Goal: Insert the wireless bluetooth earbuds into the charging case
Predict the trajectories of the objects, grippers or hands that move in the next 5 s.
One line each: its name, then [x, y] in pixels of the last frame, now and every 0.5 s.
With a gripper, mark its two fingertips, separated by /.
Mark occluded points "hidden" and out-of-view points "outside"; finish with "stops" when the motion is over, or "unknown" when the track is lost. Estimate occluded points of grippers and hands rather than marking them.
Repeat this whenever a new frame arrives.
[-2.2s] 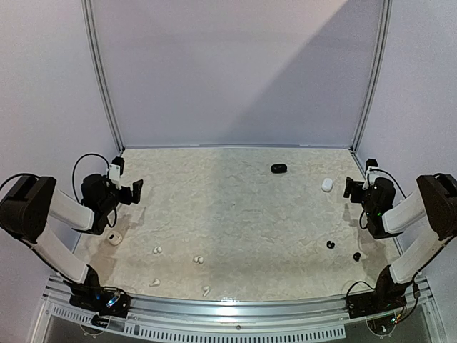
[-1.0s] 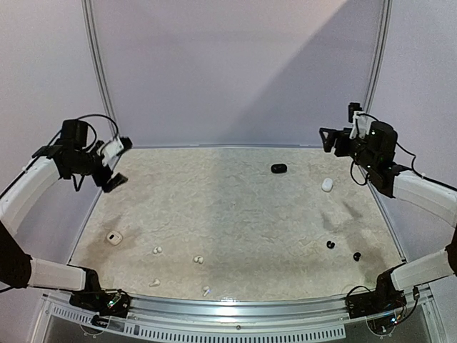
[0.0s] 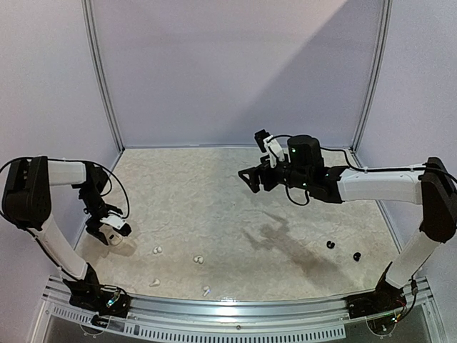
cream charging case: [114, 238] [120, 223] [141, 196] [185, 161] [197, 158] [203, 159] [210, 140] [208, 123] [205, 123] [204, 128] [205, 137]
robot's left gripper: [119, 230]/[106, 245] [118, 239]/[110, 248] [151, 179]/[148, 194] [188, 148]/[190, 164] [197, 148]/[199, 164] [193, 136]/[200, 170] [192, 136]/[192, 151] [197, 126]/[197, 134] [199, 125]/[199, 133] [202, 129]/[202, 134] [205, 136]/[205, 143]
robot's right gripper: [239, 174]/[261, 160] [236, 173]/[258, 160] [226, 128]/[247, 126] [195, 155]/[210, 155] [193, 156]/[201, 156] [197, 159]/[202, 158] [211, 128]/[213, 124] [204, 126]/[206, 121] [202, 126]/[204, 121] [201, 128]/[203, 123] [200, 136]/[206, 125]

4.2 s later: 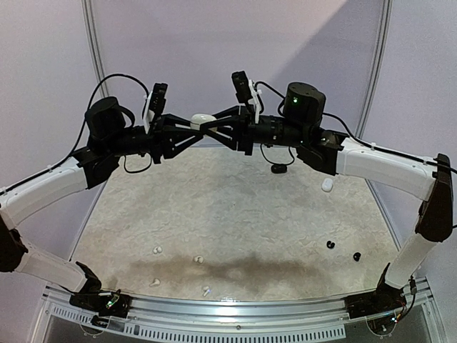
cream charging case: [204, 124] [205, 133] [206, 142] [207, 151] [200, 150] [174, 150] [156, 154] [156, 158] [156, 162] stops
robot's left gripper: [202, 129]/[202, 135] [204, 131]/[204, 137] [204, 143]/[204, 151] [204, 154]/[204, 162] [202, 158]/[203, 163] [167, 148]/[171, 151] [152, 167]/[157, 169] stops
robot's right gripper: [201, 128]/[203, 123] [200, 131]/[205, 119] [199, 136]/[206, 126] [200, 135]/[209, 126] [194, 121]/[205, 110] [211, 148]/[227, 145] [190, 256]/[211, 243] [194, 289]/[209, 277] [202, 292]/[213, 283] [218, 290]/[229, 279] [211, 290]/[220, 279]

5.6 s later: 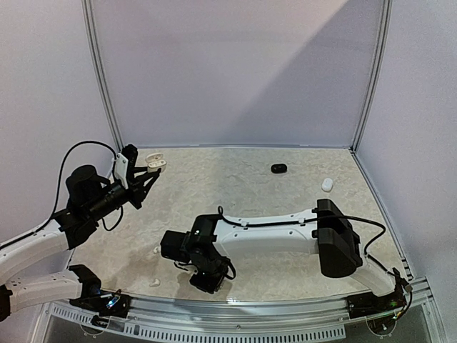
cream charging case: [156, 163] [157, 164] [173, 165] [173, 157] [173, 148] stops
robot's left gripper: [152, 169]/[157, 173] [154, 171]/[159, 175] [170, 171]/[173, 176] [172, 155]/[175, 160] [172, 152]/[175, 156] [173, 153]/[176, 158] stops
robot's right gripper: [212, 286]/[216, 280] [212, 275]/[215, 271] [200, 147]/[206, 144] [174, 129]/[179, 126] [174, 134]/[179, 130] [176, 141]/[181, 138] [179, 143]/[184, 140] [177, 145]/[182, 141] stops

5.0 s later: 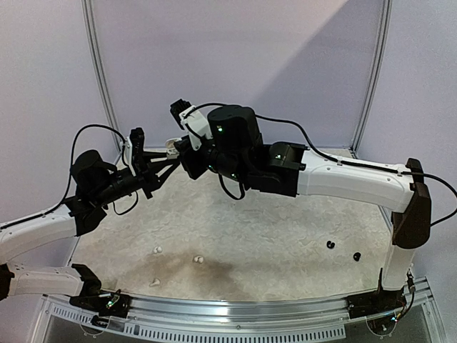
white stem earbud: hidden hidden [176, 122] hidden [274, 257] [274, 259] [273, 259] [275, 259] [272, 250] [237, 171] [187, 124]
robot's right gripper: [176, 146]/[181, 142] [175, 145]/[181, 142] [175, 127]/[180, 124] [257, 179]/[262, 178] [271, 254]/[276, 252] [265, 261]/[278, 258] [267, 257]/[277, 253] [270, 258]/[276, 255] [272, 258]/[276, 256] [234, 174]/[238, 172] [187, 115]/[192, 112]

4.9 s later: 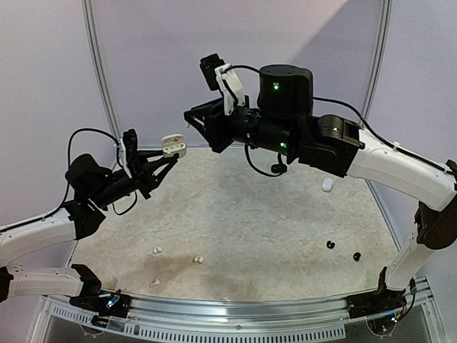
white stem earbud: [189, 123] [180, 135] [176, 142] [178, 144] stops
robot's right gripper: [187, 115]/[192, 112] [175, 134]/[179, 130] [176, 140]/[180, 136] [179, 139]/[183, 134] [178, 139]/[182, 135] [177, 140]/[181, 135] [177, 141]/[182, 135] [177, 142]/[182, 136] stops

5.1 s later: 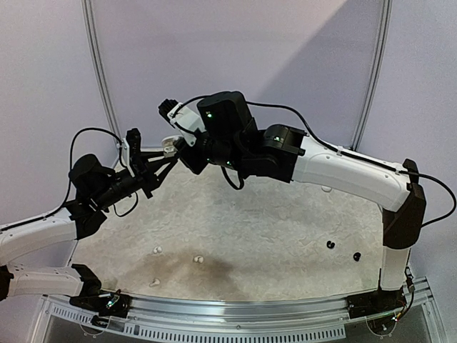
cream charging case: [174, 146] [174, 147] [177, 151] [182, 159] [185, 164] [184, 160] [180, 149] [177, 138] [175, 135] [176, 136] [180, 139]
white stem earbud: [176, 146] [179, 147] [182, 151] [187, 159] [189, 164] [189, 160] [186, 147] [183, 135] [182, 132] [183, 133] [185, 136]
robot's left gripper: [172, 153]/[175, 158] [171, 153]/[175, 157] [174, 157]/[178, 162] [182, 166]/[183, 172] [184, 169]/[185, 175] [184, 169]/[185, 176] [182, 164]/[183, 169] [175, 142]/[175, 146] stops
robot's right gripper: [176, 145]/[184, 136] [182, 146]/[192, 137] [181, 142]/[190, 133] [177, 154]/[182, 147] [182, 159]/[184, 155] [187, 161]/[191, 155] [199, 149]/[210, 136] [188, 150]/[201, 137] [181, 147]/[189, 138] [178, 144]/[183, 137] [179, 144]/[183, 139]

